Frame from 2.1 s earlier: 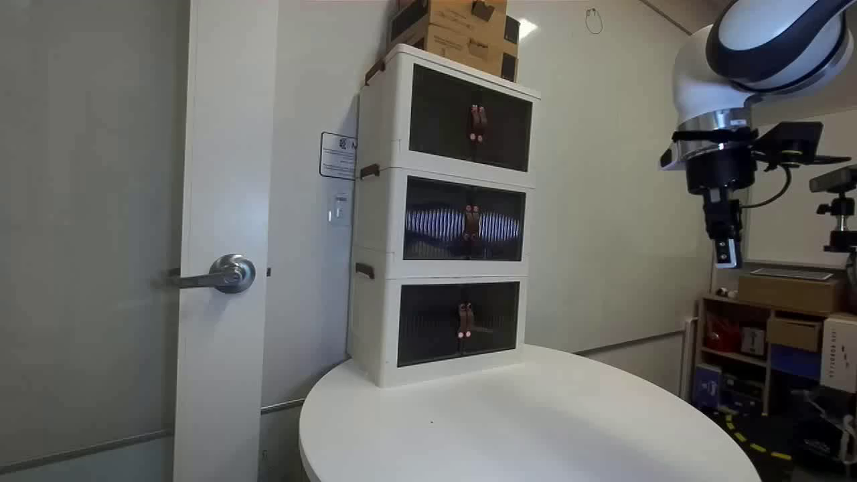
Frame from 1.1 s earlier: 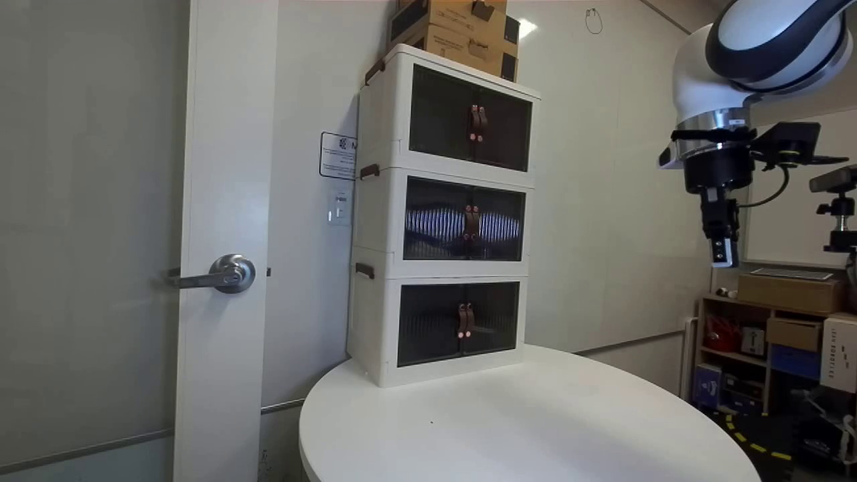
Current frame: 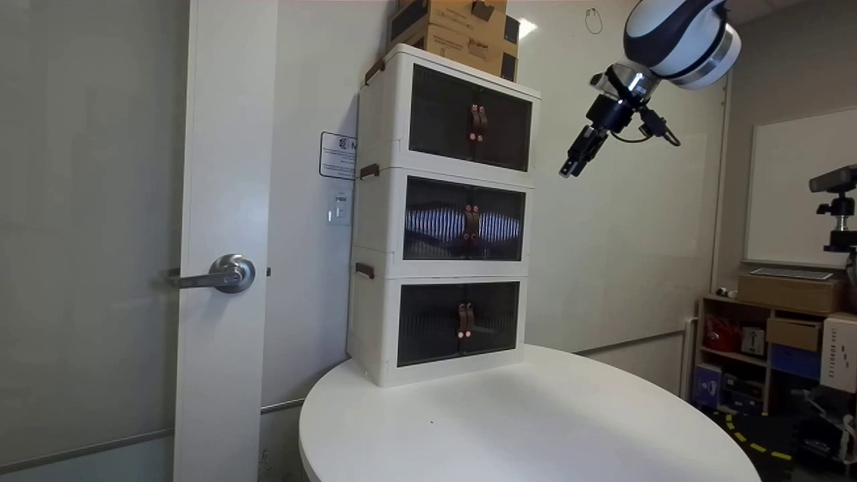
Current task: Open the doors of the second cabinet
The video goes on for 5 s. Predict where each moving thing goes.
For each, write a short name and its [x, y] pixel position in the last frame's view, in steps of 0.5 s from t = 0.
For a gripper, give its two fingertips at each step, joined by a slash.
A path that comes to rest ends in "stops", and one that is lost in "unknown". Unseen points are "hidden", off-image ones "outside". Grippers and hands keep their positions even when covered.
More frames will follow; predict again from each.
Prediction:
gripper: [572, 175]/[562, 177] [536, 186]/[527, 185] [525, 211]/[517, 212] [510, 210]/[506, 210] [492, 224]/[487, 223] [486, 231]/[480, 231] [485, 228]/[479, 227] [484, 228]/[478, 226] [473, 230]/[467, 228] stops

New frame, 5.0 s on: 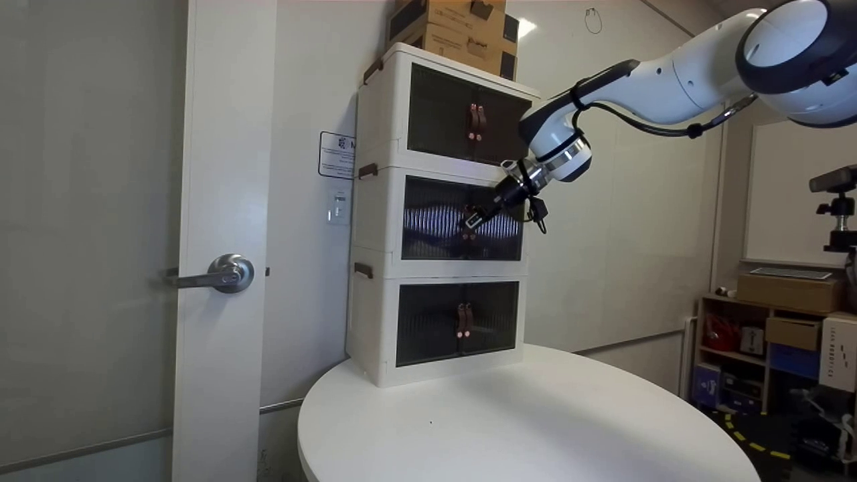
dark ribbed cabinet door with brown handle: [497, 224] [498, 224] [506, 224] [516, 224] [524, 225] stops
gripper: [471, 232]/[468, 229] [473, 232]/[471, 230] [492, 237]/[494, 237] [512, 238]/[516, 241] [534, 238]/[533, 242] [562, 242]/[550, 245] [579, 235]/[560, 237] [596, 193]/[571, 195] [580, 162]/[545, 166] [553, 176]/[516, 179] [556, 182]/[520, 186]

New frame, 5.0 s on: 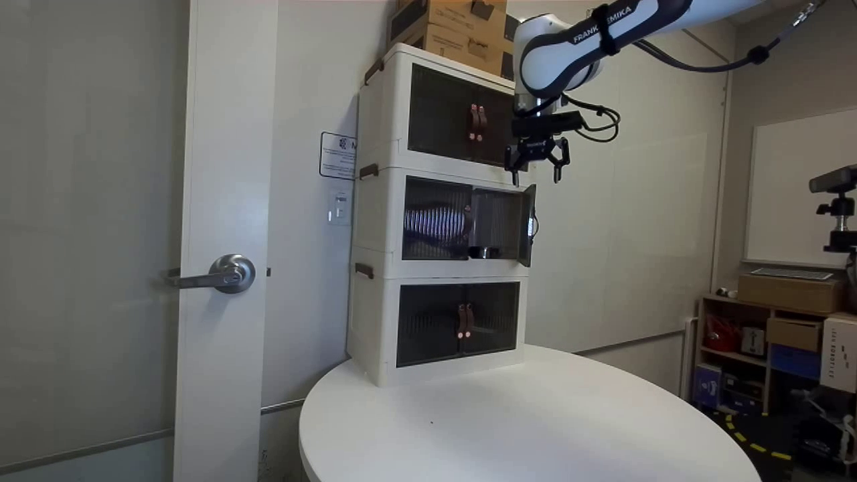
dark ribbed cabinet door with brown handle: [528, 225] [533, 226] [548, 228] stops
gripper: [556, 182]/[520, 186] [575, 180]/[539, 186] [596, 183]/[560, 191] [624, 183]/[588, 193] [627, 166]/[591, 176] [599, 134]/[563, 140] [567, 153]/[536, 162] [532, 178]/[500, 191] [521, 183]/[487, 196] [508, 194]/[476, 205] [503, 195]/[471, 206]

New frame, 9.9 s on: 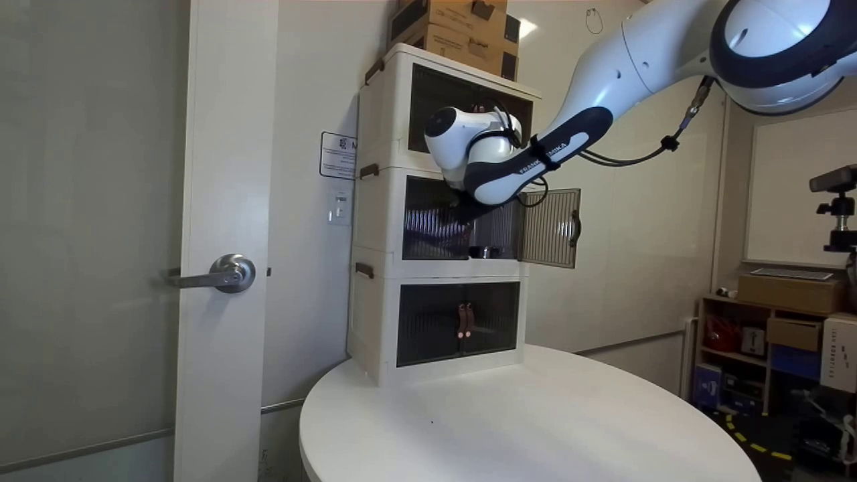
gripper: [500, 208]/[470, 222] [501, 215]/[471, 230] [510, 210]/[480, 224] [505, 203]/[475, 215] [497, 209]/[467, 221] [498, 205]/[469, 218] [499, 211]/[470, 224] [508, 213]/[478, 226] [512, 216]/[480, 230] [487, 215]/[454, 229] [463, 208]/[428, 221]

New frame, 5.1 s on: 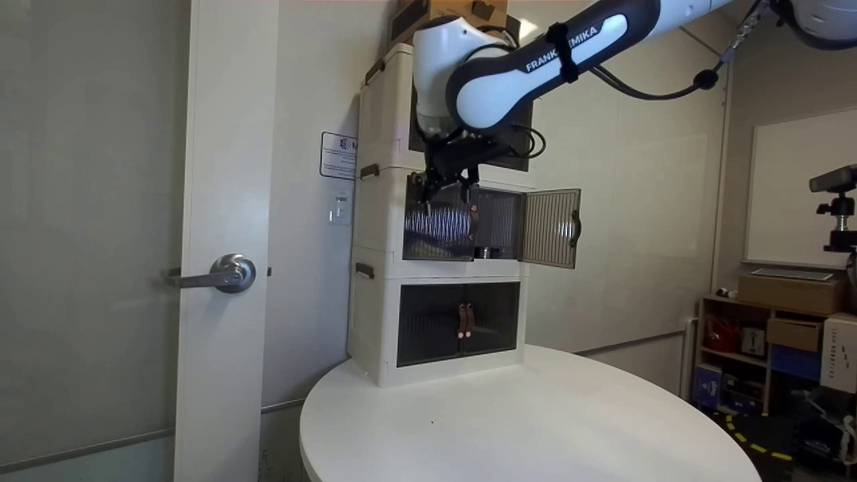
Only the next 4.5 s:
dark ribbed cabinet door with brown handle: [441, 220] [441, 220] [441, 220] [441, 220] [441, 220] [441, 220] [442, 220] [443, 220] [434, 219] [423, 218]
gripper: [464, 202]/[429, 215] [483, 160]/[457, 170] [509, 145]/[490, 160] [507, 165]/[494, 178] [490, 182]/[484, 194] [475, 190]/[470, 200] [458, 196]/[453, 205] [436, 195]/[430, 202] [424, 192]/[412, 197] [420, 186]/[399, 187]

